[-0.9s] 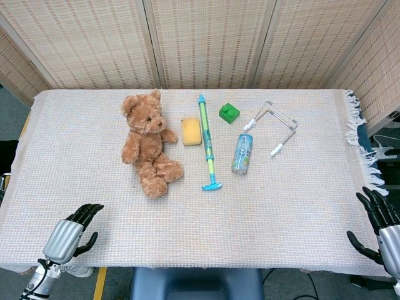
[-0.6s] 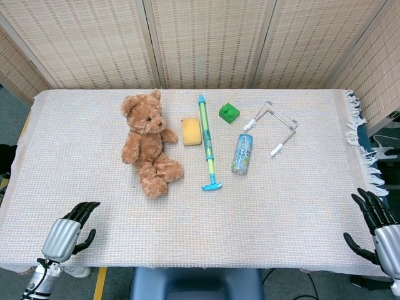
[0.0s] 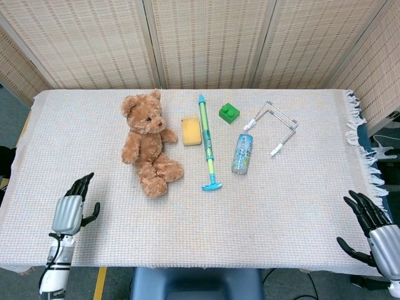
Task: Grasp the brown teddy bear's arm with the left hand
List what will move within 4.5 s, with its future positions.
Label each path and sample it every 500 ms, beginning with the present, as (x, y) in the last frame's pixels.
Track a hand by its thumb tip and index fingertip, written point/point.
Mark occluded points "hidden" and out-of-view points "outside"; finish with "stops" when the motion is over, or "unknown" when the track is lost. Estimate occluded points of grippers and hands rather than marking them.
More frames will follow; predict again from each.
left robot hand: (98, 203)/(94, 173) (118, 179)/(107, 152) (132, 168)/(119, 147) (139, 165)/(125, 142) (138, 164)/(128, 144) (136, 164)/(128, 145) (136, 163)/(129, 146) (136, 166)/(130, 149) (137, 166)/(131, 149) (138, 166)/(134, 146)

